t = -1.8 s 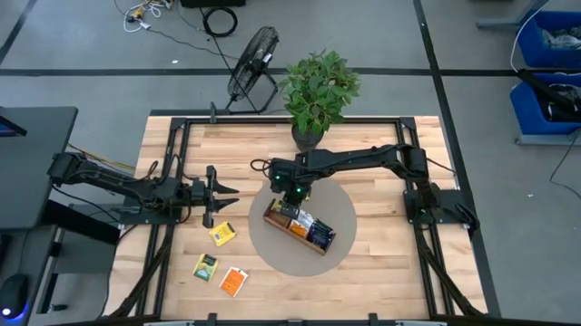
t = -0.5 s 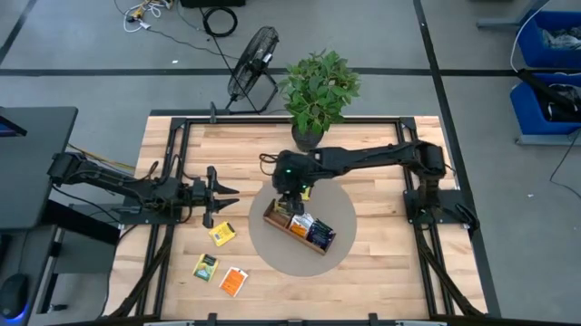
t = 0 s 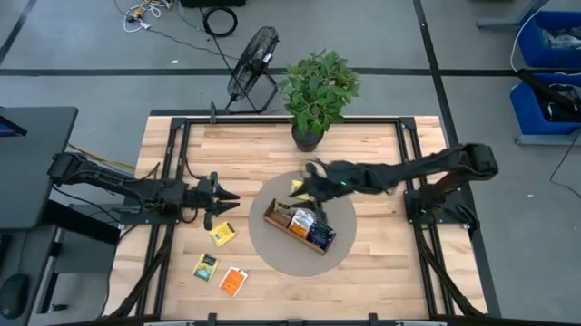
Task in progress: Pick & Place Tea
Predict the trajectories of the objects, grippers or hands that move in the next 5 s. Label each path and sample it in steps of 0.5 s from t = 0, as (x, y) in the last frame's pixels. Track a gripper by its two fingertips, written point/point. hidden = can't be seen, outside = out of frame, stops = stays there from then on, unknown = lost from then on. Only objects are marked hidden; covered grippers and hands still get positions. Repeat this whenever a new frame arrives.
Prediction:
yellow tea packet: (222, 234) (222, 234) (222, 234) (222, 234) (222, 234) (226, 235) (230, 237) (233, 239) (233, 239) hidden hidden
robot's left gripper: (240, 198)/(240, 204) (240, 216)/(240, 221) (234, 230)/(235, 234) (238, 236)/(239, 241) (230, 233)/(233, 240) (228, 231)/(233, 240) (230, 231)/(230, 234) (238, 236)/(238, 236) (243, 242)/(244, 246) (240, 240)/(242, 252) (237, 237)/(239, 243)
robot's right gripper: (290, 205)/(288, 196) (305, 203)/(304, 194) (307, 212)/(305, 202) (308, 214)/(307, 205) (311, 215)/(309, 206) stops

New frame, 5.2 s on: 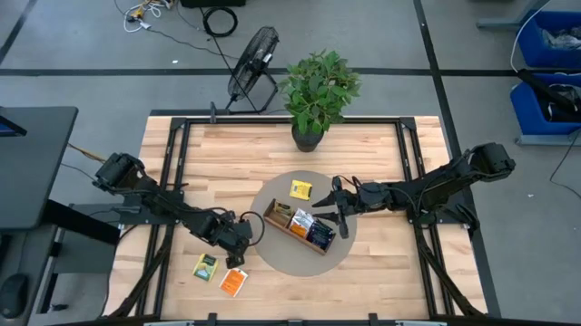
yellow tea packet: hidden hidden (258, 241) (269, 241) (273, 239) (274, 239) (274, 239) (275, 238) (281, 230) (284, 221) (286, 215)
robot's left gripper: (239, 243)/(239, 243) (249, 246)/(249, 246) (261, 248)/(261, 248) (274, 248)/(274, 248) (276, 247)/(276, 247) (276, 246)/(276, 246) (277, 247)/(277, 247) (278, 246)/(278, 247) (280, 228)/(279, 233) (282, 212)/(282, 220) (284, 207)/(284, 219)
robot's right gripper: (313, 215)/(312, 206) (313, 217)/(312, 208) (314, 223)/(312, 214) (303, 233)/(300, 223) (289, 237)/(286, 228) (290, 244)/(286, 235) (287, 238)/(285, 233) (286, 237)/(286, 237) (299, 230)/(299, 230) (301, 216)/(301, 216) (298, 213)/(298, 213)

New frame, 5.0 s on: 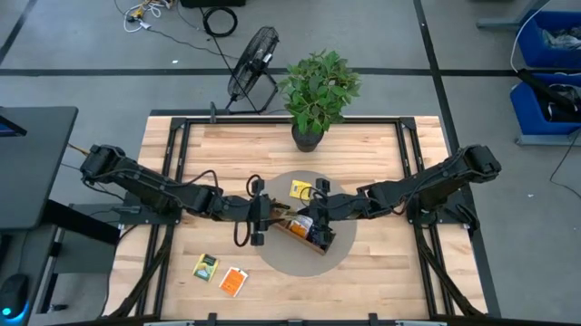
yellow tea packet: (286, 215) (286, 214) (285, 216) (280, 222) (275, 218) (274, 211) (276, 210) (278, 211) stops
robot's left gripper: (284, 207)/(284, 219) (286, 211)/(286, 214) (282, 218)/(282, 218) (283, 228)/(283, 229) (274, 214)/(274, 214) (273, 205)/(273, 206) (273, 205)/(273, 205) (277, 206)/(277, 206) (278, 205)/(278, 206) (279, 199)/(278, 204) (275, 204)/(273, 210)
robot's right gripper: (298, 213)/(298, 213) (298, 213)/(298, 213) (303, 221)/(303, 216) (315, 217)/(315, 208) (323, 211)/(324, 203) (323, 211)/(323, 203) (322, 209)/(323, 201) stops

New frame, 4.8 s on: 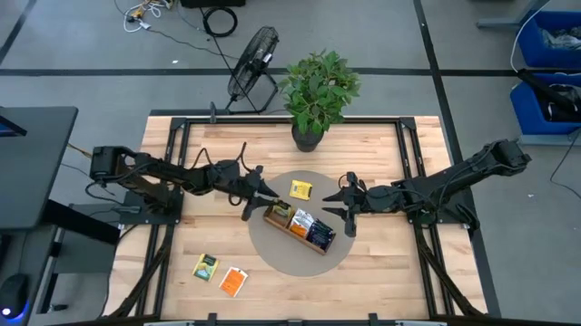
orange and white tea packet: (233, 282) (233, 282) (233, 282) (233, 282) (233, 282) (233, 282) (235, 277) (246, 264) (260, 251) (275, 236) (290, 224)
robot's left gripper: (279, 197)/(278, 204) (268, 225)/(266, 231) (260, 250)/(257, 256) (249, 264)/(246, 271) (241, 267)/(238, 277) (240, 265)/(236, 278) (239, 263)/(237, 272) (242, 261)/(242, 262) (256, 253)/(256, 254) (277, 228)/(277, 228) (292, 221)/(292, 221)

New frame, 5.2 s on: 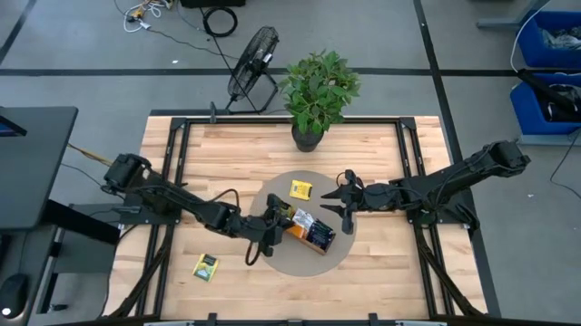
robot's left gripper: (294, 223)/(294, 223) (297, 222)/(297, 222) (299, 222)/(299, 222) (299, 229)/(299, 230) (300, 222)/(300, 226) (290, 223)/(289, 229) (251, 247)/(249, 254) (223, 250)/(220, 266) (222, 255)/(217, 270) (216, 253)/(211, 268) (216, 255)/(213, 263)

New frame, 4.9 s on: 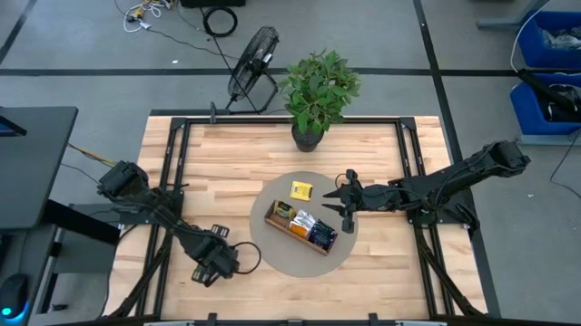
robot's left gripper: (216, 254)/(212, 265) (218, 255)/(218, 255) (230, 244)/(230, 244) (261, 220)/(261, 220) (282, 204)/(282, 205) (287, 206)/(287, 206) (289, 210)/(289, 210) (290, 209)/(289, 210) (290, 208)/(288, 214) (287, 206)/(285, 214) (291, 218)/(290, 226)

